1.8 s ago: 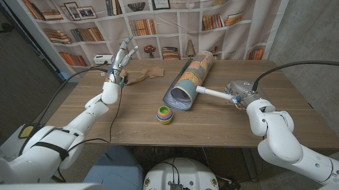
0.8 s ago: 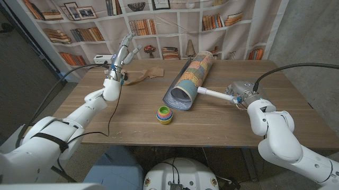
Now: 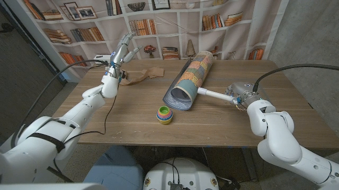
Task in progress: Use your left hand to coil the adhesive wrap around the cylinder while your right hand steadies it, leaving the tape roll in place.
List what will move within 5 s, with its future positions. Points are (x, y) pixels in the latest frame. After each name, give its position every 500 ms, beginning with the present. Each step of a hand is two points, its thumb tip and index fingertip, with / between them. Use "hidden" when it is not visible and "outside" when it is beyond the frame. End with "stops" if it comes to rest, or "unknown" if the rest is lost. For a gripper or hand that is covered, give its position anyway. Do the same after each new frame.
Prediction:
left robot hand: (140, 47)/(135, 33) (140, 48)/(135, 34) (139, 49)/(134, 35) (138, 50)/(132, 36) (137, 50)/(130, 38) (137, 51)/(130, 39) (138, 53)/(131, 40) (138, 55)/(133, 41) (139, 57)/(134, 43) (140, 58)/(135, 44) (140, 59)/(137, 46)

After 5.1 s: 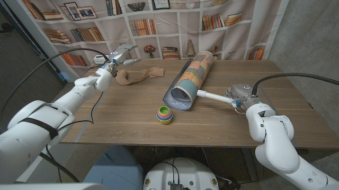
left robot hand: (140, 60)/(137, 46) (140, 61)/(139, 47) (139, 63)/(139, 50) (137, 65)/(139, 51) (136, 66)/(138, 53) (135, 68)/(137, 54) (134, 69)/(136, 56) (133, 71)/(134, 58) (132, 72)/(133, 59) stops

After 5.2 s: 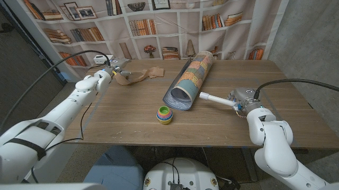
left robot hand: (131, 73)/(131, 61) (131, 74)/(130, 61) (131, 75)/(129, 62) (131, 75)/(129, 63) (131, 76)/(128, 63) (130, 77)/(127, 65) (130, 78)/(126, 65) (130, 78)/(126, 66) (130, 79)/(126, 67) stops

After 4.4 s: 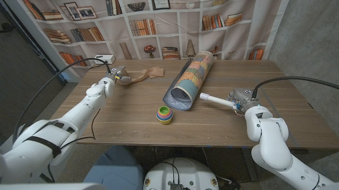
robot's left hand: (128, 72) (127, 73) (127, 75) (128, 78) (129, 81) (131, 81) (130, 81) (128, 82) (125, 84) (125, 85) (125, 78)

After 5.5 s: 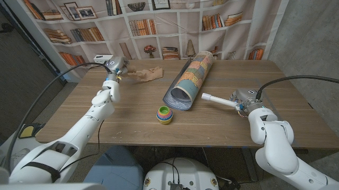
tan adhesive wrap roll: (141, 73) (139, 69) (139, 66) (138, 64) (138, 62) (138, 61) (139, 59) (141, 57) (143, 55) (145, 53) (147, 52)
white cylinder: (220, 101) (221, 101) (222, 101) (225, 99) (227, 97) (225, 95) (222, 93) (218, 91) (213, 89) (208, 88) (203, 88)
left robot hand: (127, 69)/(128, 63) (126, 62)/(127, 55) (125, 58)/(126, 50) (125, 55)/(126, 47) (124, 53)/(125, 45) (125, 51)/(126, 43) (126, 48)/(127, 41) (128, 45)/(129, 38) (130, 42)/(132, 35) (133, 40)/(135, 32) (136, 38)/(138, 30)
right robot hand: (232, 104)/(230, 98) (233, 105)/(230, 99) (233, 104)/(231, 98) (237, 103)/(235, 97) (240, 101)/(237, 94) (239, 99)/(235, 92) (236, 98)/(231, 91) (232, 96)/(226, 89) (227, 94)/(222, 87) (223, 93)/(216, 86) (217, 93)/(211, 85)

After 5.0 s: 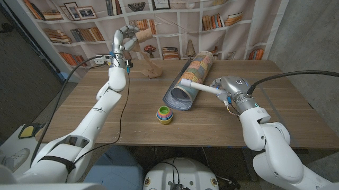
tan adhesive wrap roll: (147, 52) (148, 51) (149, 50) (150, 49) (151, 49) (152, 49) (154, 49) (156, 50) (158, 50) (157, 49) (156, 47)
white cylinder: (203, 88) (200, 87) (197, 87) (193, 86) (190, 86) (189, 86) (189, 85) (188, 85) (187, 84) (183, 84) (180, 86)
left robot hand: (136, 39)/(138, 30) (139, 36)/(141, 27) (140, 34)/(143, 25) (142, 34)/(145, 24) (144, 33)/(147, 23) (147, 33)/(150, 23) (150, 32)/(153, 23) (153, 32)/(155, 22) (155, 32)/(158, 21) (153, 30)/(157, 19) (151, 28)/(154, 17)
right robot hand: (218, 93)/(211, 85) (214, 92)/(208, 85) (211, 92)/(205, 84) (208, 92)/(202, 83) (205, 91)/(199, 82) (203, 91)/(198, 82) (203, 90)/(198, 81) (202, 90)/(198, 81) (200, 90)/(196, 80) (197, 90)/(192, 80) (194, 91)/(189, 81)

